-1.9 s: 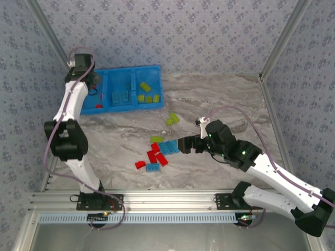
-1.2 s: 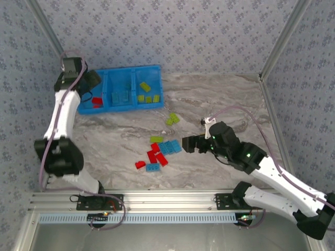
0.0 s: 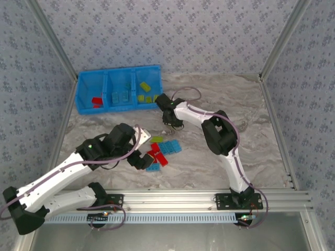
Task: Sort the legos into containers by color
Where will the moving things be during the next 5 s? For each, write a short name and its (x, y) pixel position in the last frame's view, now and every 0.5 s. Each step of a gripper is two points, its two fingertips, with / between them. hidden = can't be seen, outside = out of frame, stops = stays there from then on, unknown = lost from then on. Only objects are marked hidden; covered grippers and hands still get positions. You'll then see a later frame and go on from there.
blue lego brick: (153, 167) (153, 167) (153, 167) (153, 167) (153, 167) hidden hidden hidden hidden (121, 94) (121, 94)
robot's left gripper: (138, 143)/(151, 158) (123, 136)/(139, 151) (108, 133)/(128, 142) (107, 132)/(127, 141) (119, 144)/(138, 143) (140, 171)/(159, 169) (147, 168)/(160, 168) (150, 160)/(161, 160) (115, 104)/(126, 100) (111, 85)/(125, 80) (125, 114)/(141, 110)
robot's right gripper: (171, 122)/(176, 123) (157, 113)/(162, 112) (142, 93)/(148, 91) (143, 93)/(154, 89) (172, 136)/(186, 129) (186, 147)/(203, 142) (186, 146)/(203, 142) (185, 146)/(202, 143) (186, 143)/(203, 140) (189, 141)/(206, 140) (185, 139)/(203, 138)

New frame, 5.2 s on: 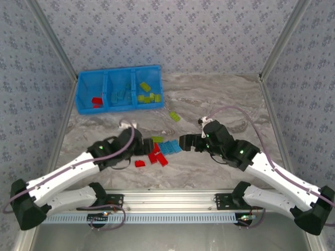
small red lego brick: (140, 164) hidden hidden hidden hidden hidden hidden (96, 87) stops
robot's left gripper: (133, 144)/(149, 142) (135, 163)/(149, 161) (135, 164)/(143, 163) (125, 130)/(133, 127) (92, 98)/(98, 92) (88, 95)/(96, 83) (116, 114)/(132, 110) (123, 144)/(139, 148) (123, 146)/(139, 150) stops
robot's right gripper: (181, 139)/(199, 138) (181, 139)/(198, 138) (181, 139)/(198, 138) (169, 145)/(184, 140) (168, 138)/(184, 133) (177, 137)/(194, 133) (179, 124)/(198, 122) (172, 115)/(183, 113) (174, 118)/(180, 116) (174, 120)/(179, 119) (170, 110)/(174, 109)

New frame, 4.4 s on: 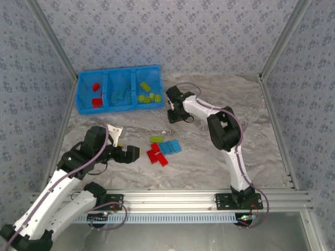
blue lego brick: (176, 146) (176, 146) (176, 146) (176, 146) (176, 146) (176, 146) hidden hidden hidden hidden (115, 95)
robot's left gripper: (123, 147)/(139, 150) (123, 149)/(139, 152) (124, 148)/(139, 152) (123, 148)/(139, 151) (127, 145)/(143, 145) (153, 144)/(170, 149) (171, 140)/(183, 152) (172, 142)/(181, 153) (170, 137)/(177, 144) (131, 89)/(141, 90) (116, 88)/(129, 85)
robot's right gripper: (173, 121)/(179, 119) (173, 117)/(178, 116) (148, 91)/(152, 90) (143, 89)/(152, 86) (155, 101)/(170, 94) (194, 144)/(211, 138) (201, 145)/(219, 141) (200, 146)/(219, 142) (196, 149)/(213, 144) (183, 153)/(199, 146) (184, 150)/(201, 144)

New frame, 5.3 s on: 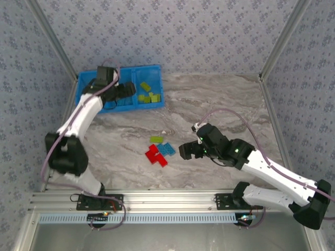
red lego brick: (151, 157) (151, 157) hidden hidden hidden hidden (96, 99) hidden (96, 99) stops
blue lego brick: (169, 149) (169, 149) (169, 149) (169, 149) hidden (169, 149) (169, 149) (169, 149) (169, 149) (169, 147) (151, 124)
robot's left gripper: (118, 94)/(132, 90) (132, 152)/(148, 148) (141, 161)/(156, 157) (142, 162)/(153, 159) (138, 155)/(143, 153) (95, 102)/(99, 99) (90, 96)/(98, 88) (124, 109)/(136, 107) (131, 144)/(143, 150) (130, 147)/(144, 154) (116, 139)/(135, 144)
robot's right gripper: (182, 148)/(200, 143) (179, 146)/(198, 142) (178, 146)/(197, 142) (179, 145)/(198, 141) (171, 147)/(189, 143) (169, 145)/(186, 139) (174, 142)/(192, 138) (170, 142)/(188, 138) (168, 151)/(179, 148) (169, 154)/(175, 152) (161, 134)/(166, 133)

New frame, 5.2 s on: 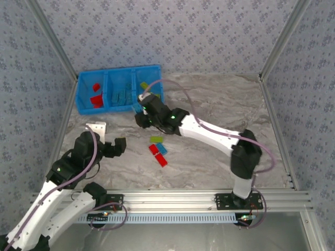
blue lego brick: (138, 109) hidden hidden (117, 97) stops
robot's left gripper: (102, 136)/(123, 138) (93, 136)/(115, 135) (92, 136)/(114, 135) (99, 140)/(119, 135) (138, 153)/(155, 147) (143, 152)/(156, 147) (143, 152)/(149, 149) (137, 154)/(148, 149) (137, 155)/(142, 153) (106, 115)/(111, 112) (89, 94)/(94, 87)
robot's right gripper: (139, 117)/(144, 115) (121, 102)/(126, 100) (113, 98)/(122, 95) (137, 112)/(150, 105) (178, 147)/(196, 141) (180, 144)/(198, 139) (172, 151)/(189, 144) (164, 156)/(180, 147) (164, 155)/(180, 147) (164, 154)/(180, 145) (169, 151)/(185, 142)

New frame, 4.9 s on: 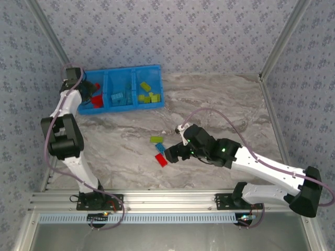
long green lego brick: (157, 139) (157, 139) hidden hidden hidden hidden (141, 98) stops
robot's left gripper: (89, 94)/(93, 89) (100, 96)/(107, 87) (118, 123)/(132, 125) (118, 141)/(136, 147) (119, 141)/(136, 147) (115, 140)/(133, 144) (115, 140)/(132, 144) (114, 139)/(132, 143) (133, 145)/(151, 145) (151, 150)/(167, 148) (158, 149)/(165, 148)
robot's right gripper: (167, 151)/(183, 143) (171, 149)/(189, 141) (159, 147)/(175, 139) (152, 146)/(163, 135) (156, 140)/(159, 137) (149, 100)/(153, 97) (142, 91)/(148, 88) (146, 92)/(154, 88) (172, 139)/(186, 130) (186, 145)/(203, 138) (186, 148)/(204, 141)

